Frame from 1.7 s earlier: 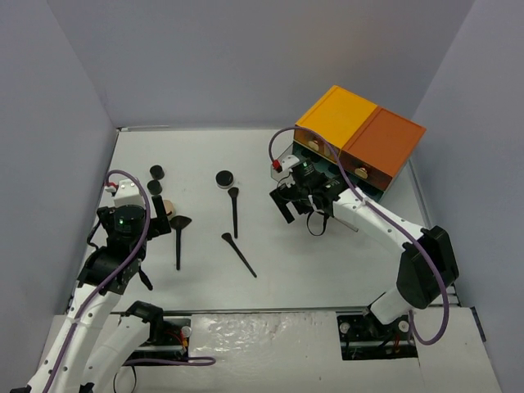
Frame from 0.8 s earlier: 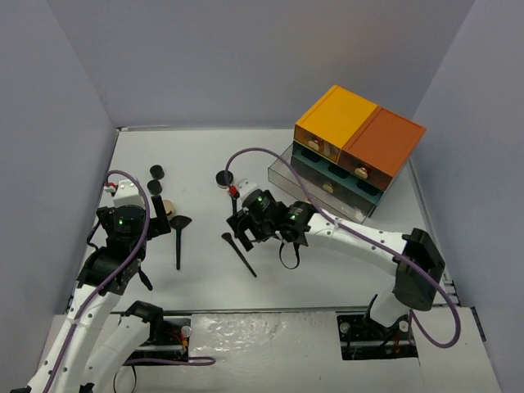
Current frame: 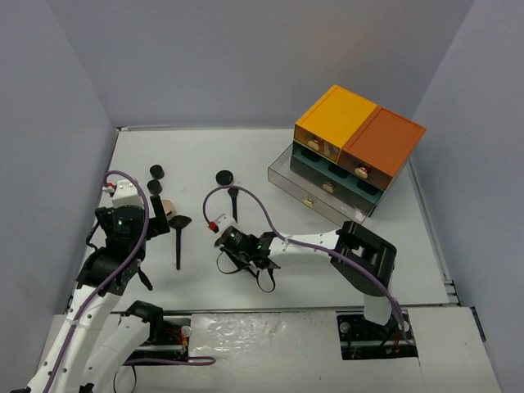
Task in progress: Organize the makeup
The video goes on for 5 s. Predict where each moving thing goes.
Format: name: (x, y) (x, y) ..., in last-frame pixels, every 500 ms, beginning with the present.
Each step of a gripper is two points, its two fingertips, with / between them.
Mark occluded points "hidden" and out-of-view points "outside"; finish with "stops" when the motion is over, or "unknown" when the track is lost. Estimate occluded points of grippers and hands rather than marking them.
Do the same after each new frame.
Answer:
slim black makeup brush: (239, 255) (277, 213) (308, 187) (319, 187) (321, 188) (321, 188) (321, 188) hidden hidden hidden hidden
round-headed black makeup brush: (234, 210) (234, 210) (234, 210) (234, 210) (234, 210) (236, 212) (238, 214) (289, 189) (312, 188) stops
robot's left gripper: (124, 222)/(157, 214) (125, 222)/(158, 214) (126, 222)/(159, 214) (125, 222)/(159, 214) (125, 222)/(159, 214) (125, 222)/(159, 214) (126, 222)/(159, 215) (129, 222)/(161, 215) (149, 230)/(180, 225) (165, 245)/(190, 238) (179, 247)/(188, 245)
robot's right gripper: (237, 259)/(238, 258) (254, 207)/(255, 206) (315, 175)/(317, 173) (262, 181)/(283, 169) (230, 214)/(249, 206) (231, 214)/(239, 211) (234, 216)/(236, 215) (280, 170)/(282, 169) (310, 183)/(331, 172) (303, 177)/(328, 165) (302, 188)/(327, 176)

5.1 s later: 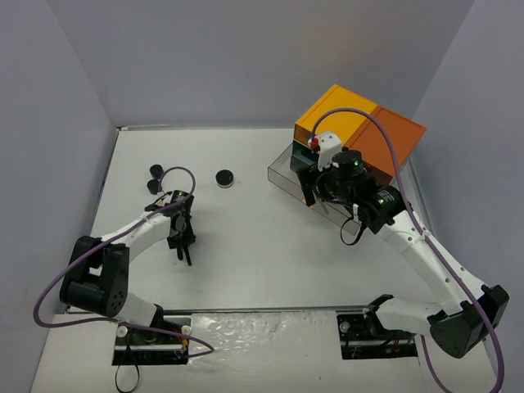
black fan brush: (183, 237) (199, 218) (227, 193) (232, 188) (252, 183) (308, 185) (328, 191) (328, 194) hidden hidden hidden
wide clear drawer with gold knob: (321, 188) (321, 188) (321, 188) (321, 188) (321, 188) (321, 188) (321, 188) (321, 188) (321, 188) (334, 172) (341, 165)
robot's left gripper: (182, 246)/(187, 244) (199, 235)/(201, 234) (230, 200)/(231, 199) (240, 198)/(241, 197) (233, 204)/(247, 194) (179, 200)/(206, 190) (144, 208)/(176, 202) (137, 213)/(170, 208) stops
robot's right gripper: (302, 189)/(326, 176) (281, 201)/(303, 187) (238, 221)/(256, 207) (235, 219)/(242, 213) (248, 211)/(249, 210) (317, 183)/(319, 182) (328, 187)/(330, 186) (311, 187)/(331, 173) (262, 212)/(281, 193) (281, 198)/(302, 183) (297, 184)/(320, 171)

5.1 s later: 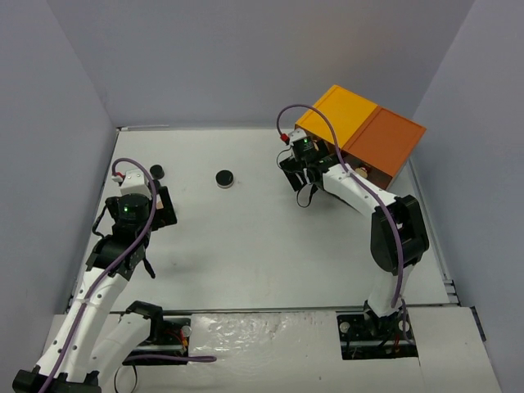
robot's right gripper: (300, 181)/(324, 168) (297, 186)/(321, 172) (294, 206)/(315, 190) (303, 203)/(324, 187) (306, 202)/(326, 186) (303, 202)/(324, 187) (274, 229)/(295, 213) (293, 207)/(315, 191) (304, 198)/(325, 182) stops

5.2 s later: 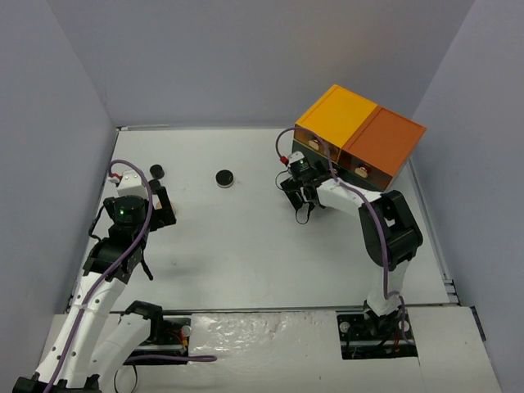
wide clear drawer with gold knob: (337, 179) (324, 196) (318, 203) stops
round beige makeup jar: (166, 210) (166, 210) (166, 210) (166, 210) (174, 212) (187, 216) (244, 228) (267, 233) stops
robot's left gripper: (134, 213)/(166, 206) (134, 213)/(166, 206) (136, 214)/(168, 207) (151, 200)/(179, 193) (153, 215)/(178, 208) (176, 218)/(189, 215) (251, 225)/(265, 228) (261, 235)/(275, 238) (241, 213)/(268, 216) (158, 213)/(186, 205) (130, 230)/(159, 220)
robot's right gripper: (300, 202)/(322, 189) (283, 222)/(306, 209) (272, 211)/(296, 197) (273, 197)/(300, 181) (284, 205)/(311, 188) (286, 206)/(313, 190) (287, 206)/(314, 189) (290, 207)/(317, 191) (285, 208)/(312, 190) (263, 220)/(285, 202) (254, 243)/(273, 226)

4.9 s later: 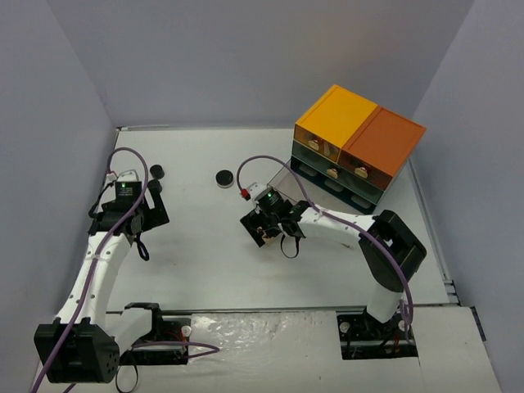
round beige makeup jar: (267, 233) (267, 233) hidden hidden (290, 188) stops
powder jar with black lid: (224, 179) (224, 179) (224, 179) (224, 179) (224, 179) (224, 179) (224, 179) (224, 179) (225, 181) (228, 196) (269, 242)
robot's left gripper: (130, 229)/(160, 219) (128, 228)/(158, 218) (128, 228)/(158, 218) (128, 228)/(158, 218) (128, 227)/(158, 218) (134, 227)/(163, 217) (174, 200)/(202, 196) (209, 176)/(234, 175) (217, 179)/(239, 179) (223, 196)/(238, 197) (264, 236)/(279, 241)
robot's right gripper: (256, 239)/(275, 222) (258, 245)/(270, 235) (259, 230)/(271, 221) (278, 175)/(292, 173) (282, 186)/(296, 186) (278, 184)/(299, 184) (273, 171)/(300, 167) (292, 184)/(321, 176) (296, 193)/(325, 185) stops

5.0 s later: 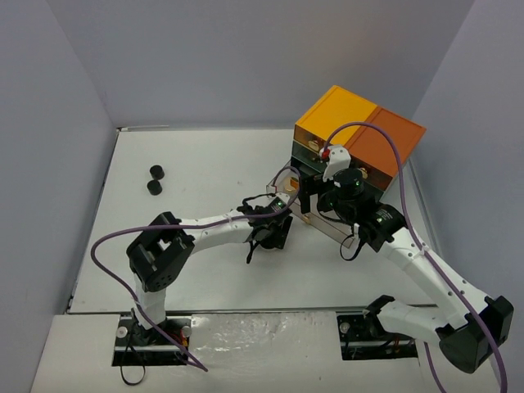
powder jar with black lid: (269, 242) (269, 244) (269, 244) (269, 244) (270, 241) (271, 237) hidden (308, 199) stops
robot's left gripper: (264, 236)/(279, 241) (259, 239)/(283, 246) (225, 214)/(252, 215) (149, 209)/(179, 202) (132, 223)/(162, 214) (133, 222)/(163, 214) (135, 221)/(165, 213) (135, 221)/(165, 213) (136, 222)/(166, 214) (133, 205)/(159, 195) (145, 191)/(166, 184)
robot's right gripper: (298, 195)/(327, 187) (299, 197)/(327, 188) (287, 206)/(314, 195) (262, 247)/(285, 234) (258, 254)/(279, 242) (263, 245)/(277, 238) (295, 186)/(312, 186) (300, 198)/(315, 200) (294, 194)/(318, 198) (294, 169)/(324, 168) (301, 184)/(330, 181)

